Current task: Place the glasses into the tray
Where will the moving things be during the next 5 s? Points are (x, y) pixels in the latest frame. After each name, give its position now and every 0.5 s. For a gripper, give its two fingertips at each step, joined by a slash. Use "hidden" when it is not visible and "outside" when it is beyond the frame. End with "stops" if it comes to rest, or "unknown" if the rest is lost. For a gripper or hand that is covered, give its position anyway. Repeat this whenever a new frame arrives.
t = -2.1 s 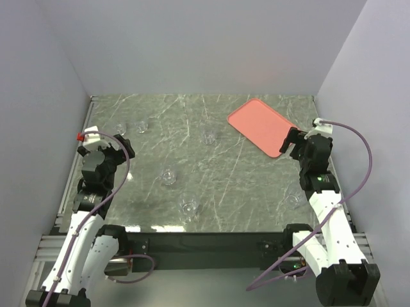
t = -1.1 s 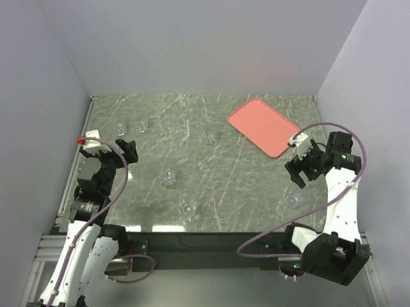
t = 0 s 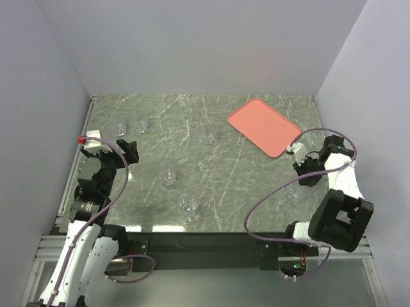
clear glass tumbler: (295, 192) (284, 172) (269, 134) (261, 109) (259, 105) stops
robot's left gripper: (112, 146)/(135, 141) (112, 146)/(135, 142) (114, 146)/(137, 142) (115, 147)/(138, 143) (118, 147)/(141, 144) (119, 147)/(141, 145) (123, 146)/(145, 144) (152, 130)/(166, 124) (187, 130)/(194, 126) (196, 132)/(203, 129) (200, 131)/(201, 131)
robot's right gripper: (300, 183)/(301, 183) (296, 169)/(296, 169) (280, 124)/(280, 124) (270, 103)/(270, 103) (267, 104)/(267, 104) (265, 103)/(269, 104) (264, 98)/(274, 99) (260, 138)/(270, 134) (264, 161)/(274, 156) (266, 160)/(275, 156) (267, 160)/(277, 155)

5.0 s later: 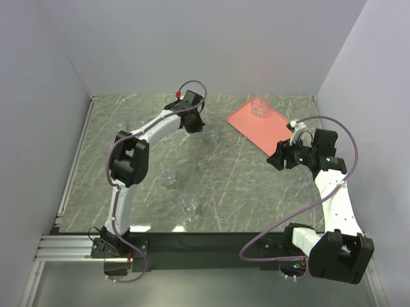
clear glass tumbler: (211, 132) (229, 120) (238, 114) stops
robot's left gripper: (201, 131)/(201, 131) (219, 117)/(219, 117) (229, 112)/(229, 112) (230, 111)/(230, 111) (229, 114)/(231, 113) (228, 112)/(235, 109) (218, 105)/(231, 100) (183, 103)/(202, 103) (129, 133)/(153, 131) (115, 148)/(140, 144) (114, 148)/(139, 144)
robot's right gripper: (268, 159)/(277, 155) (271, 158)/(281, 153) (272, 157)/(281, 153) (272, 157)/(282, 153) (273, 157)/(283, 153) (274, 156)/(284, 153) (272, 158)/(282, 153) (247, 175)/(251, 165) (213, 196)/(215, 186) (189, 200)/(194, 191) (193, 198)/(194, 195)

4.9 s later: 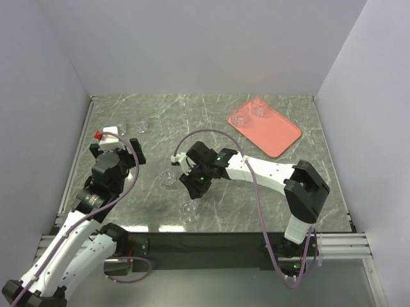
clear glass tumbler: (188, 204) (198, 202) (231, 164) (266, 120) (277, 113) stops
robot's left gripper: (114, 148)/(139, 144) (113, 148)/(139, 144) (113, 148)/(139, 144) (114, 148)/(139, 144) (114, 148)/(139, 144) (115, 148)/(140, 145) (115, 148)/(140, 145) (118, 147)/(143, 145) (137, 155)/(158, 149) (145, 169)/(156, 161) (152, 175)/(158, 170)
robot's right gripper: (192, 198)/(194, 194) (198, 193)/(198, 193) (241, 142)/(241, 142) (277, 117)/(277, 117) (287, 109)/(287, 109) (285, 112)/(285, 112) (284, 111)/(286, 112) (284, 112)/(290, 113) (275, 136)/(281, 135) (266, 160)/(271, 158) (267, 159)/(272, 158)

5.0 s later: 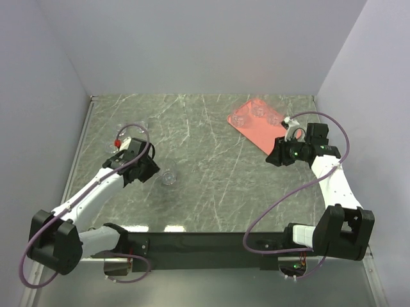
clear glass tumbler: (168, 173) (174, 170) (194, 169) (226, 171) (239, 169) (241, 167) (244, 165) (253, 147) (259, 129) (261, 119) (260, 118)
robot's left gripper: (152, 175)/(158, 170) (158, 174)/(158, 173) (185, 169)/(185, 169) (220, 170)/(220, 169) (227, 165)/(227, 165) (228, 166)/(229, 165) (222, 167)/(237, 164) (205, 161)/(224, 161) (162, 138)/(184, 139) (139, 142)/(164, 143) (133, 145)/(158, 145)
robot's right gripper: (266, 159)/(272, 158) (268, 159)/(273, 157) (256, 163)/(261, 160) (234, 159)/(244, 152) (238, 160)/(245, 156) (244, 159)/(245, 159) (247, 160)/(247, 160) (263, 143)/(263, 143) (271, 124)/(271, 124) (272, 118)/(272, 118) (271, 115)/(271, 115)

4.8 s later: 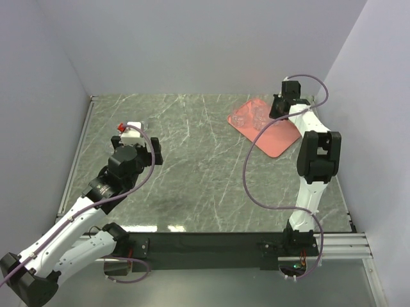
clear glass tumbler: (110, 143) (110, 143) (110, 143) hidden hidden hidden (110, 143) (110, 143) (112, 144) (127, 148) (187, 159)
robot's left gripper: (135, 144)/(160, 145) (132, 144)/(157, 145) (132, 144)/(157, 145) (129, 145)/(153, 144) (117, 145)/(137, 134) (107, 149)/(117, 131) (100, 148)/(108, 130) (102, 150)/(107, 137) (104, 147)/(105, 145) (118, 152)/(118, 151) (177, 156)/(177, 156)
robot's right gripper: (272, 117)/(272, 117) (269, 115)/(269, 115) (266, 113)/(272, 115) (272, 110)/(279, 112) (264, 141)/(272, 138) (259, 157)/(265, 152) (260, 157)/(266, 153) (262, 157)/(268, 153) (263, 157)/(269, 153) (262, 160)/(267, 155) (251, 164)/(256, 158)

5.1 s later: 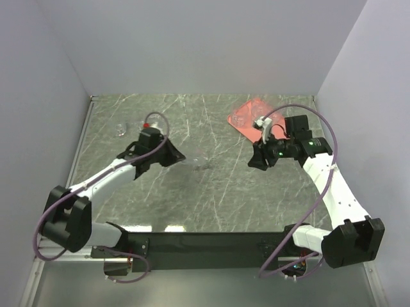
clear glass tumbler: (195, 161) (222, 162) (239, 163) (239, 164) (240, 166) (253, 154) (274, 139) (287, 131) (291, 124) stops
robot's left gripper: (184, 157)/(185, 157) (220, 161)/(221, 160) (228, 161)/(229, 161) (228, 164)/(229, 163) (226, 164)/(233, 162) (218, 160)/(233, 158) (176, 140)/(196, 136) (138, 140)/(160, 137) (128, 141)/(152, 138) stops
robot's right gripper: (248, 164)/(253, 158) (238, 159)/(248, 151) (238, 152)/(250, 149) (242, 155)/(244, 154) (244, 157)/(245, 157) (261, 147)/(261, 147) (289, 134)/(289, 134) (299, 127)/(299, 127) (301, 124)/(301, 124) (300, 120)/(302, 121) (297, 117)/(305, 120)

